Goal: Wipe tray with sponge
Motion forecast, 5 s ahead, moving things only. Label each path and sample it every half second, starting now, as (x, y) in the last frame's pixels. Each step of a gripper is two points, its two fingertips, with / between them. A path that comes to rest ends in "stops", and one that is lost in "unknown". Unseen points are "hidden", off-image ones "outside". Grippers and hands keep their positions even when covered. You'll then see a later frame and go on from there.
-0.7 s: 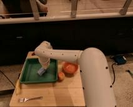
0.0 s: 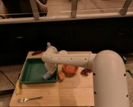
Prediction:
blue sponge: (47, 76) (45, 75) (43, 75) (43, 74) (50, 74) (49, 71) (43, 74) (48, 76) (50, 72) (49, 70) (45, 71)
green tray: (40, 71) (40, 71) (40, 71) (41, 71) (41, 70) (42, 70) (42, 70) (42, 71) (43, 71) stops
orange fruit: (61, 76) (61, 76) (62, 76) (62, 76) (62, 76) (64, 75) (64, 75) (64, 75) (65, 76) stops
robot's right gripper: (53, 73)/(51, 72) (53, 67)/(52, 66) (46, 68)/(44, 67) (46, 74)/(45, 73) (55, 71)/(54, 70) (51, 68)/(50, 67) (47, 72)/(45, 72) (53, 74)/(51, 74) (57, 69)/(55, 68) (51, 67)/(50, 67) (49, 69)/(48, 68)

